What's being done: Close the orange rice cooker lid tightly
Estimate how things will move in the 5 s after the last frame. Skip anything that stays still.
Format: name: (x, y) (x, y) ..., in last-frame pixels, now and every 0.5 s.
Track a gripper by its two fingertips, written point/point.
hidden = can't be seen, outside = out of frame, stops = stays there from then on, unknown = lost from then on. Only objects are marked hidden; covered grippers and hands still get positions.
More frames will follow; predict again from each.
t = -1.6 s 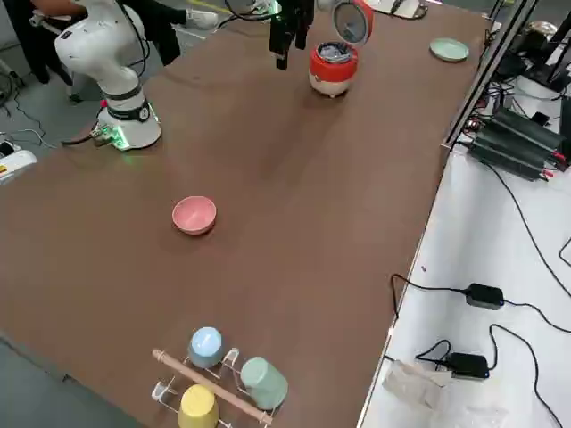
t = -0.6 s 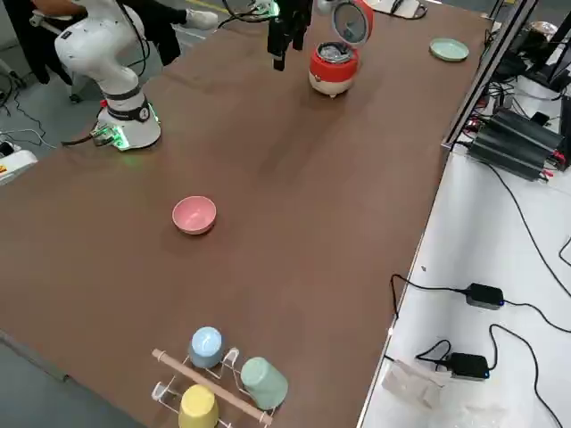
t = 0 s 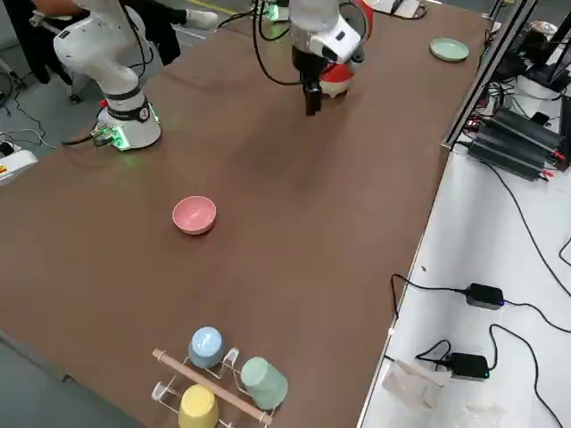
orange rice cooker lid: (353, 21) (350, 23) (347, 27) (342, 37) (337, 47) stops
robot's left gripper: outside (367, 6)/(367, 6) (352, 19)/(352, 18) (345, 43)/(345, 43) (344, 45)/(344, 45) (344, 46)/(344, 45) (356, 33)/(356, 30) outside outside outside outside
robot's right gripper: (310, 112)/(305, 84) (343, 122)/(319, 103) (348, 120)/(324, 110) (337, 112)/(318, 103) (323, 89)/(307, 80) (323, 85)/(308, 76) (328, 85)/(314, 76) stops

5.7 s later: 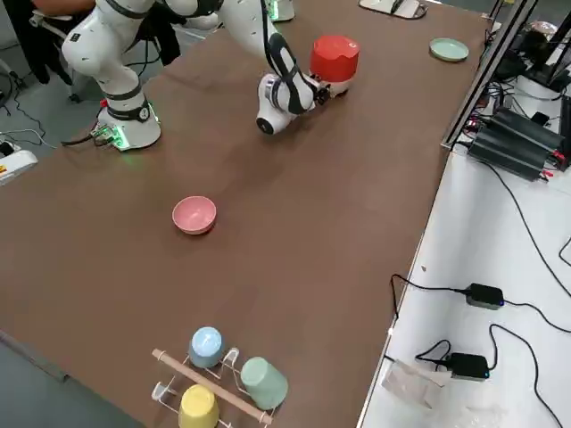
robot's right gripper: (329, 85)/(316, 77) (328, 83)/(318, 77) (327, 83)/(319, 78) (327, 83)/(320, 78) (327, 83)/(319, 78) (337, 90)/(319, 78) (340, 97)/(321, 85) (347, 95)/(327, 87) (342, 105)/(320, 98) (339, 113)/(321, 99) (336, 118)/(326, 98)

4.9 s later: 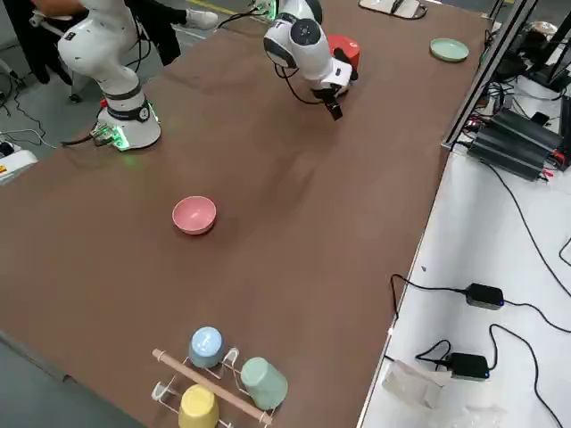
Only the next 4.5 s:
robot's right gripper: (336, 118)/(324, 99) (330, 126)/(332, 105) (331, 119)/(339, 98) (324, 109)/(335, 87) (315, 108)/(327, 88) (310, 109)/(323, 89) (310, 105)/(323, 84) (305, 99)/(318, 79) (298, 92)/(312, 72) (295, 86)/(309, 67)

